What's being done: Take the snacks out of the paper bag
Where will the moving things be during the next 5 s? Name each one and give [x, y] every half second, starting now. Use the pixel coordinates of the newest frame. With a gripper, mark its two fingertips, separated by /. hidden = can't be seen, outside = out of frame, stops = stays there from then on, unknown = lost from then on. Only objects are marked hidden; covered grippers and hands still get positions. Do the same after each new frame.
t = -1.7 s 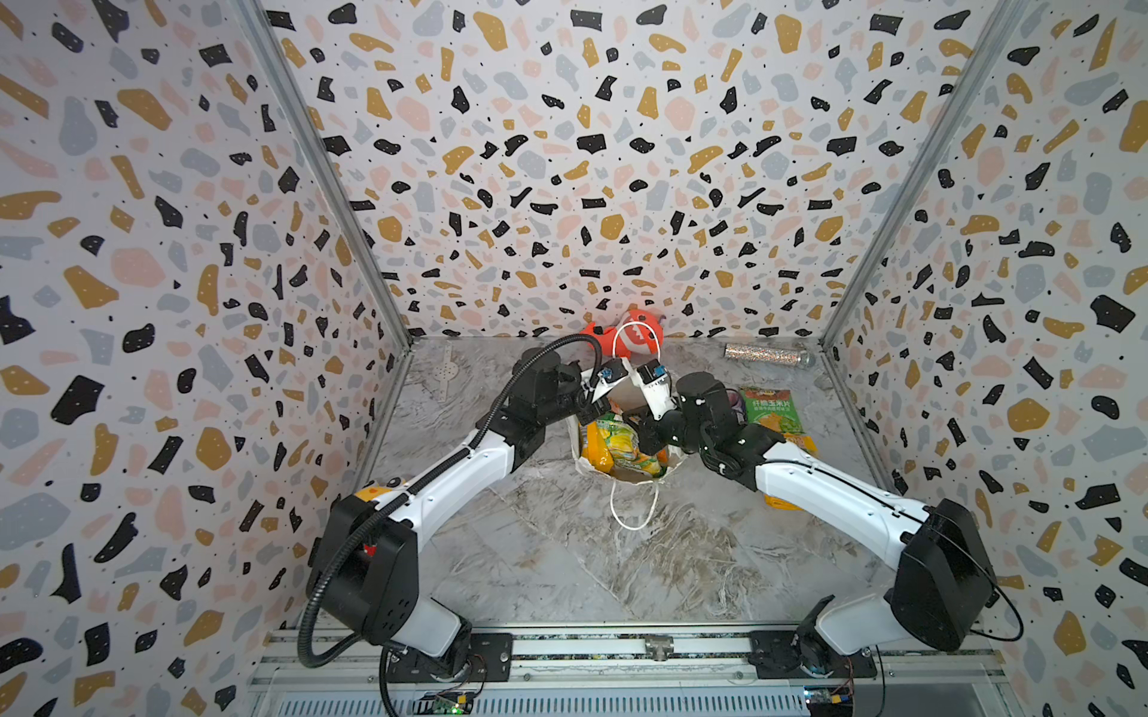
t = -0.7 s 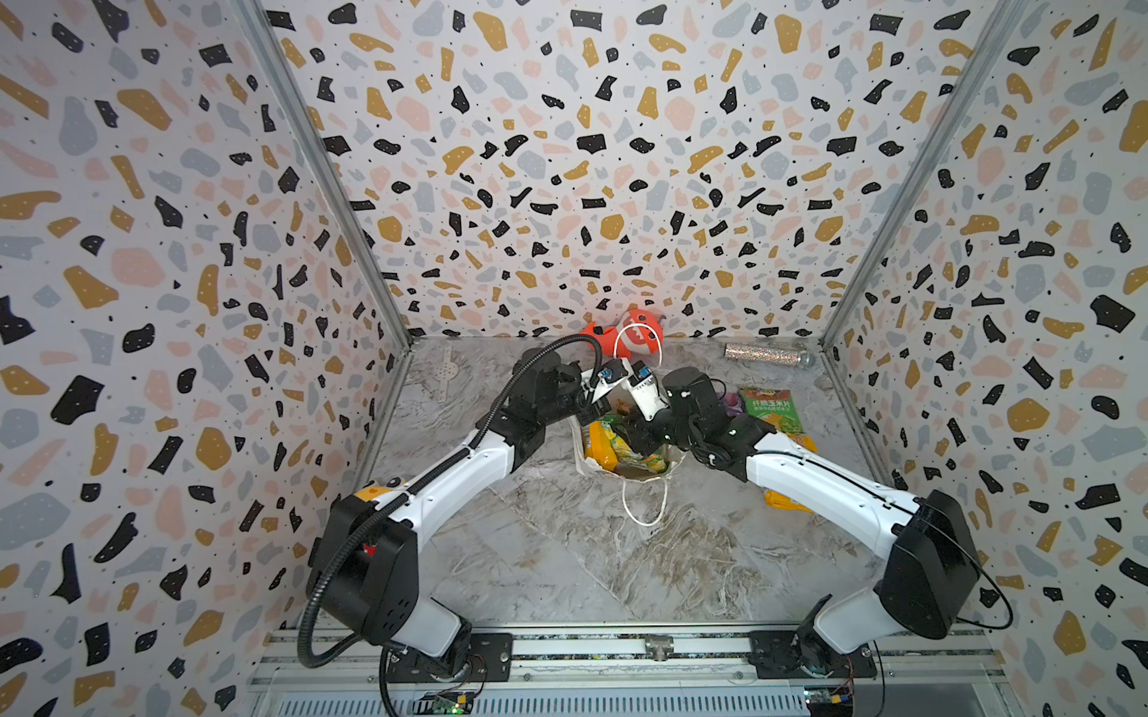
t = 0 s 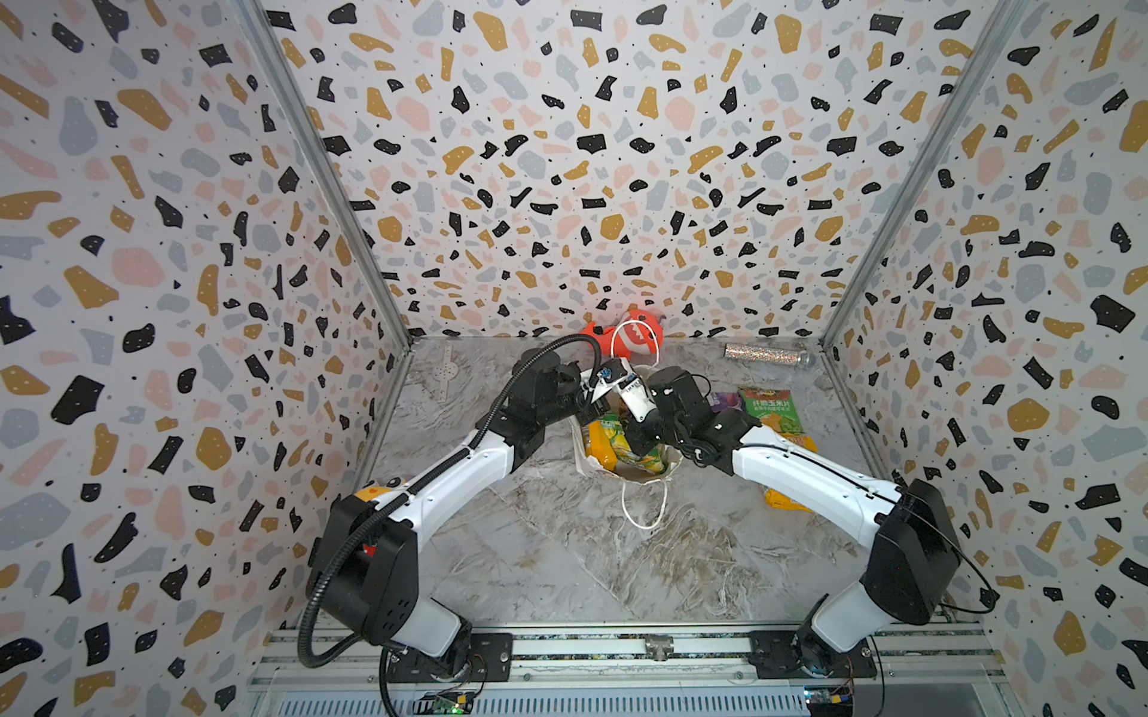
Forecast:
white paper bag: [624, 425] [626, 425] [621, 420] [610, 416] [593, 416] stops
green and yellow candy packet: [631, 443] [637, 434] [675, 399] [718, 373] [726, 422] [712, 452] [707, 462] [708, 469] [712, 473] [718, 466] [718, 461]
yellow snack pouch: [601, 443] [601, 440] [594, 430] [581, 424] [565, 434] stops
left gripper: [594, 409]/[597, 414] [592, 406]/[596, 411] [584, 401]/[587, 406] [572, 396]/[576, 401] [563, 394]/[567, 400] [568, 394]/[572, 400] stops
right gripper: [622, 432]/[628, 439] [636, 416]/[640, 423] [684, 382]/[687, 390] [735, 360]/[736, 369] [738, 410]/[738, 419] [725, 436]/[723, 445] [718, 445]/[716, 452] [721, 454]/[720, 461] [734, 462]/[732, 470] [741, 457]/[739, 465] [743, 451]/[740, 460]

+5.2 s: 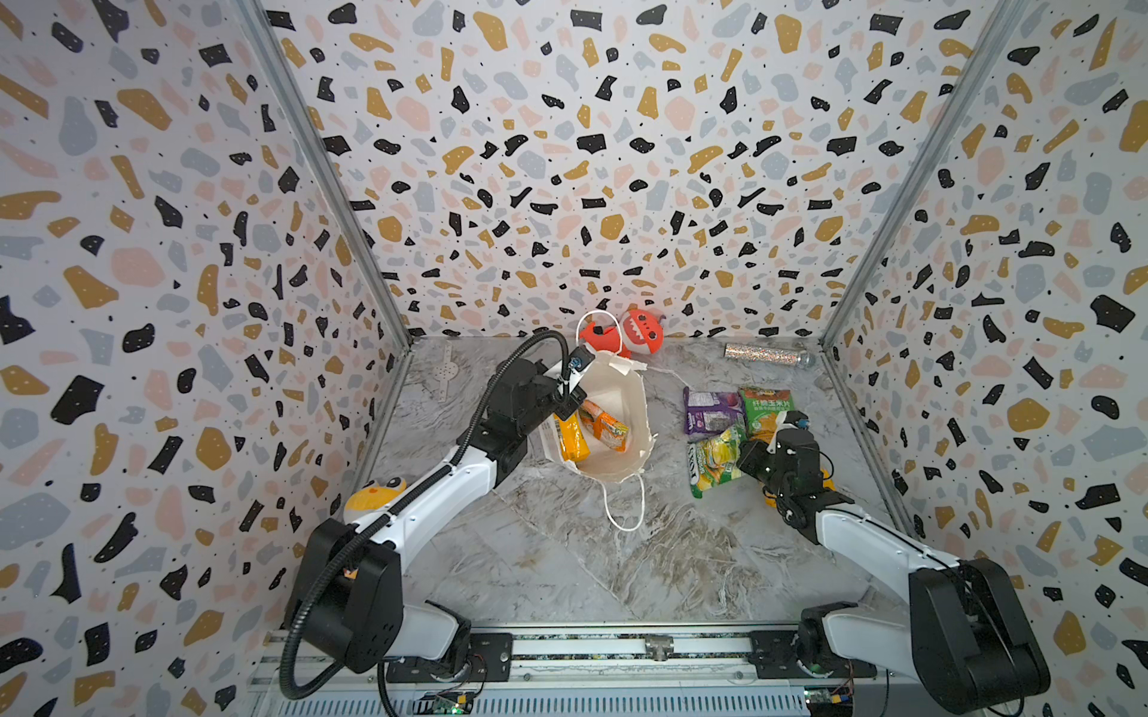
white paper bag: [596, 421] [597, 422] [606, 426] [614, 429] [615, 430] [618, 430] [618, 431] [618, 431] [616, 429] [611, 423] [606, 419]
orange and white snack packet: [603, 425] [604, 425] [609, 427] [612, 427] [612, 427] [613, 427] [613, 427] [615, 421] [620, 418] [634, 413] [665, 396]
right gripper: [743, 450]/[739, 461] [734, 420]/[731, 446] [657, 403]/[670, 435] [599, 436]/[614, 461] [597, 427]/[610, 452] [599, 427]/[609, 449] [601, 430]/[608, 444] [609, 428]/[613, 436] [625, 427]/[628, 434] [649, 422]/[653, 429] [683, 408]/[685, 416]

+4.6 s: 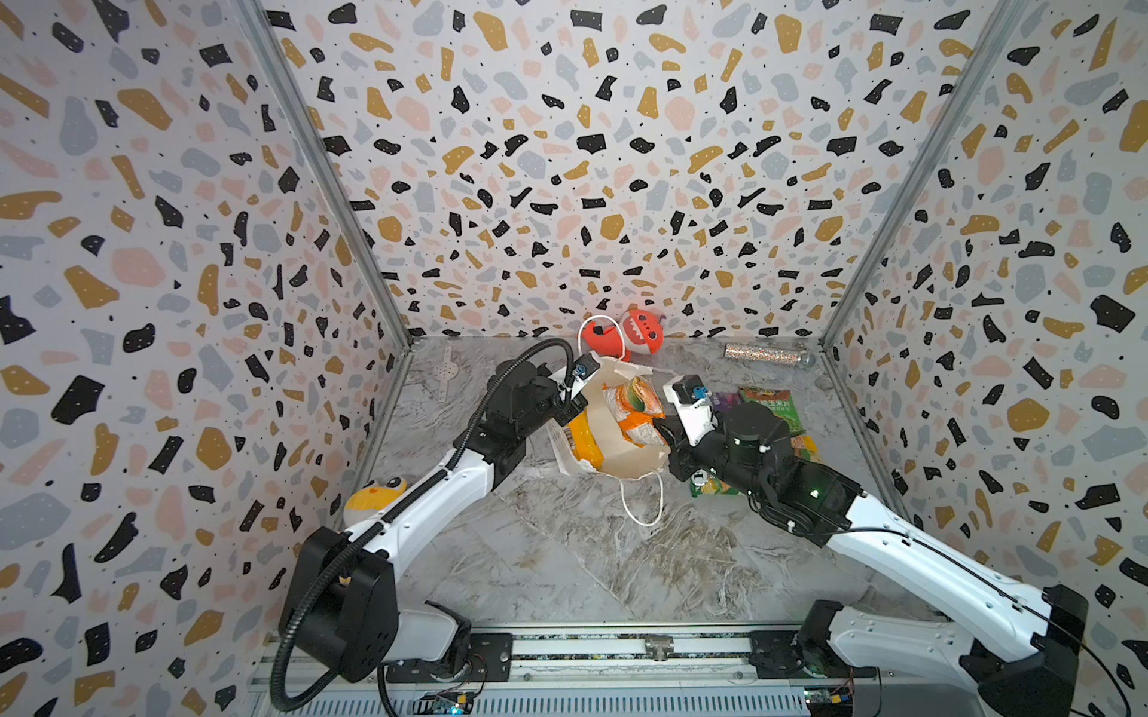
orange and white snack packet: [637, 412] [673, 392] [709, 373] [732, 358] [707, 367] [685, 377] [665, 387] [664, 393] [662, 397] [660, 401] [657, 405]
yellow snack pouch: [583, 439] [577, 437] [570, 434] [565, 434] [564, 444] stops
left gripper: [576, 403]/[579, 409] [568, 401]/[572, 407] [560, 399]/[564, 405] [554, 401]/[558, 406] [554, 415]/[558, 420] [554, 425]/[558, 430] stops
right gripper: [655, 421]/[658, 428] [690, 405]/[692, 412] [725, 388]/[726, 396] [748, 375]/[748, 384] [719, 377]/[719, 386] [692, 383]/[693, 391] [669, 394]/[671, 402] [665, 399]/[666, 406] stops

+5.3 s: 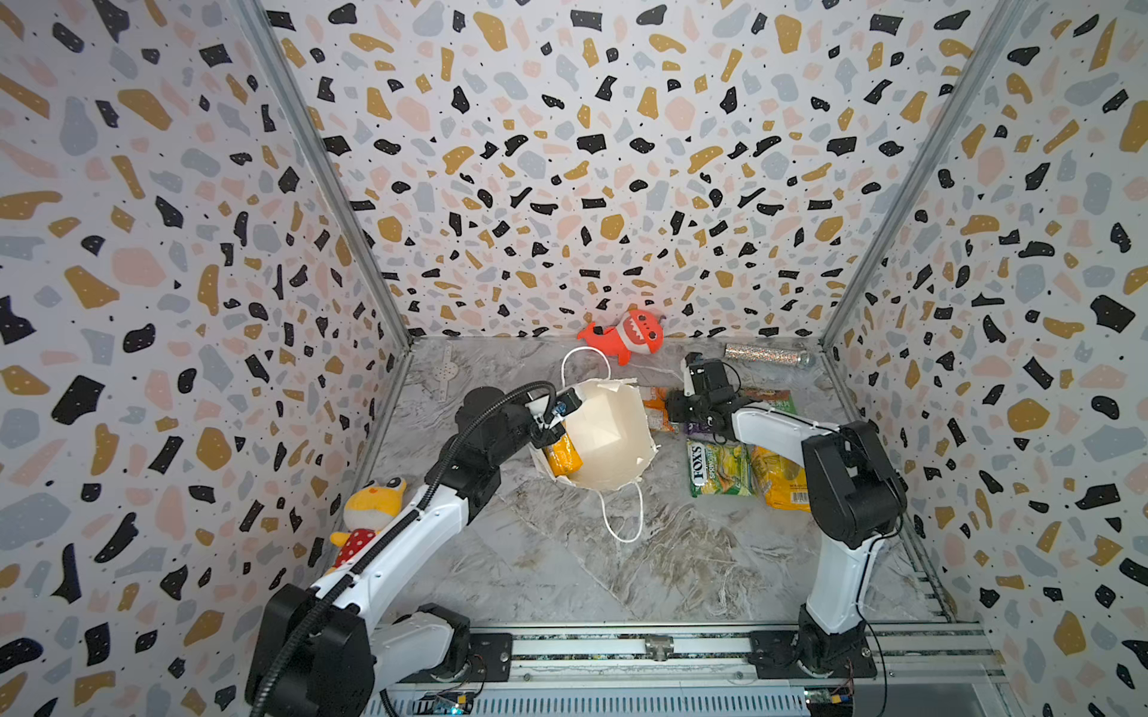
right gripper: [669, 400]/[671, 414] [637, 384]/[642, 402] [639, 398]/[644, 412] [639, 398]/[644, 412] [639, 398]/[644, 412] [641, 394]/[647, 408] [632, 395]/[637, 410] [631, 398]/[637, 412] [630, 389]/[637, 405] [623, 391]/[639, 419] [596, 413]/[616, 443]

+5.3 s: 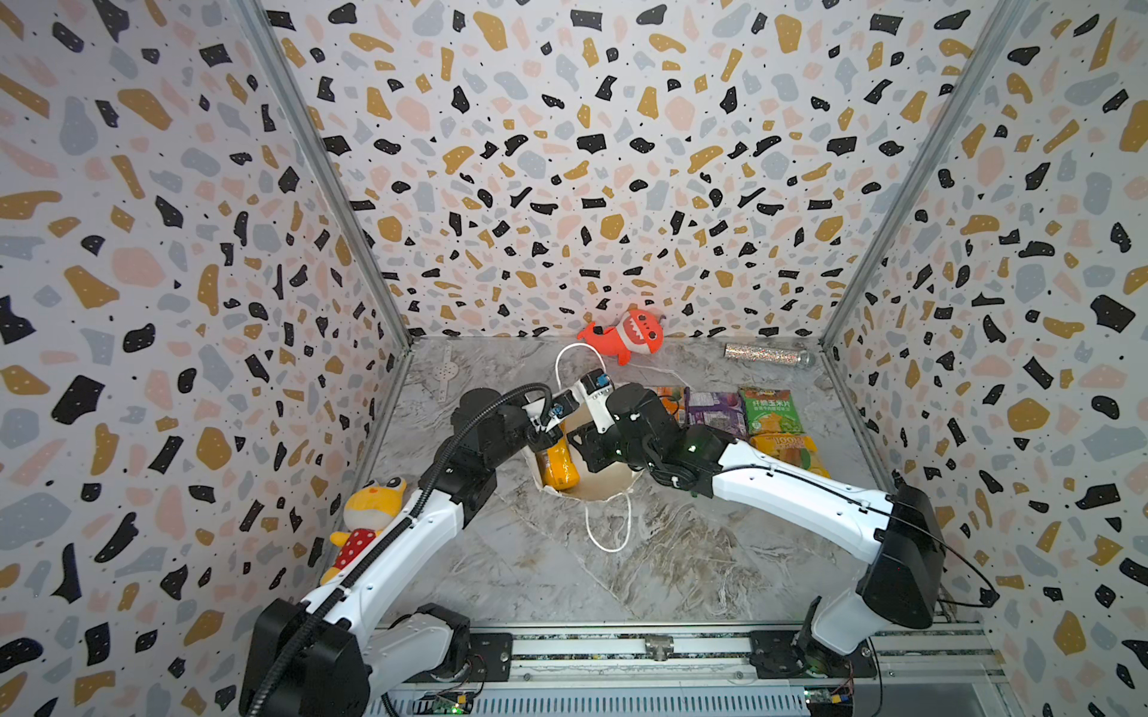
white paper bag: [588, 439] [590, 445] [594, 450] [594, 451] [593, 448] [587, 442] [579, 437] [572, 423] [567, 403] [558, 389] [548, 384]
yellow snack pouch: [560, 462] [561, 462] [561, 461] [561, 459] [561, 455] [567, 448] [578, 439] [600, 417] [648, 386] [673, 388] [656, 420]
left gripper: [553, 430]/[556, 436] [551, 430]/[554, 436] [551, 432]/[554, 437] [551, 432]/[554, 437] [550, 431]/[554, 437] [549, 429]/[552, 435] [547, 424]/[551, 429] [547, 410]/[551, 415] [543, 389]/[546, 394] [531, 374]/[535, 380] [518, 373]/[522, 379]
right gripper: [570, 436]/[588, 462] [561, 448]/[578, 473] [551, 457]/[565, 480] [552, 457]/[562, 476] [562, 455]/[566, 465] [573, 449]/[577, 458] [589, 442]/[592, 451] [614, 423]/[617, 432] [664, 397]/[665, 405] [689, 398]/[689, 407] [672, 421]/[672, 429]

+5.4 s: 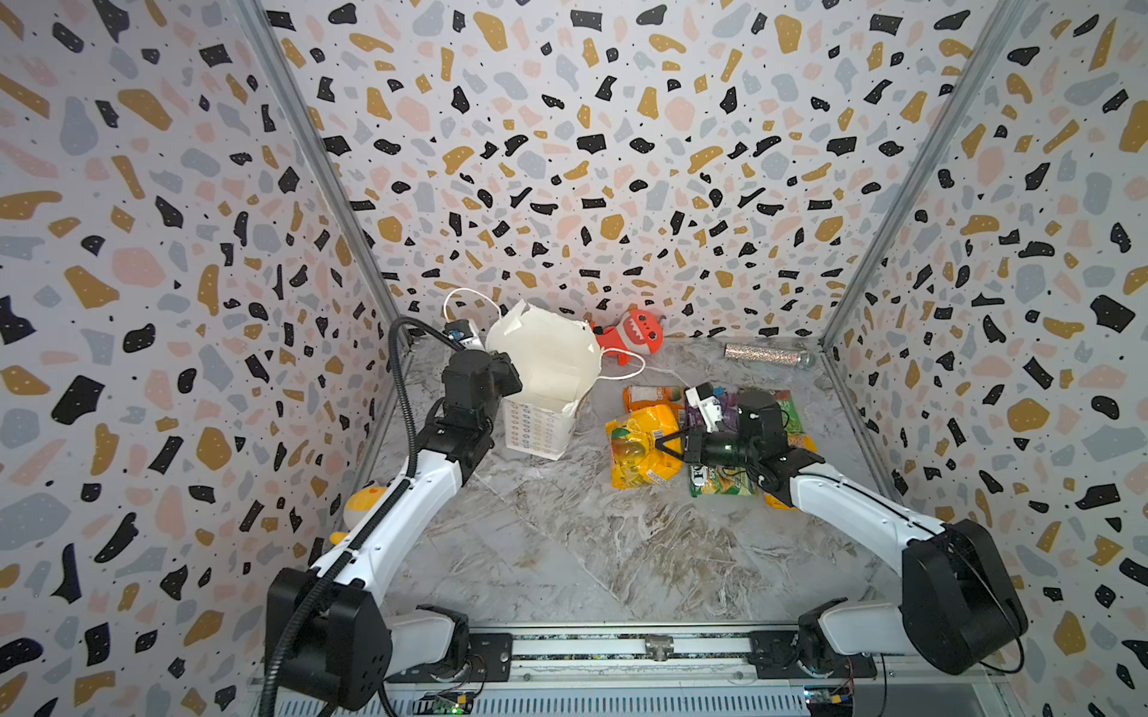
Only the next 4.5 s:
yellow snack pouch: [642, 446] [646, 453] [650, 460] [650, 466] stops
left gripper: [508, 373]/[511, 378] [501, 379]/[509, 389] [495, 385]/[507, 399] [490, 394]/[506, 411] [492, 415]/[509, 432] [495, 423]/[511, 441] [495, 423]/[511, 441] [493, 423]/[509, 441] stops
right gripper: [658, 439]/[658, 446] [666, 440]/[666, 447] [673, 441]/[673, 448] [677, 441]/[677, 451] [663, 441]/[666, 457] [630, 445]/[639, 460] [622, 455]/[631, 470] [613, 457]/[624, 475] [600, 476]/[608, 497] [599, 470]/[606, 489]

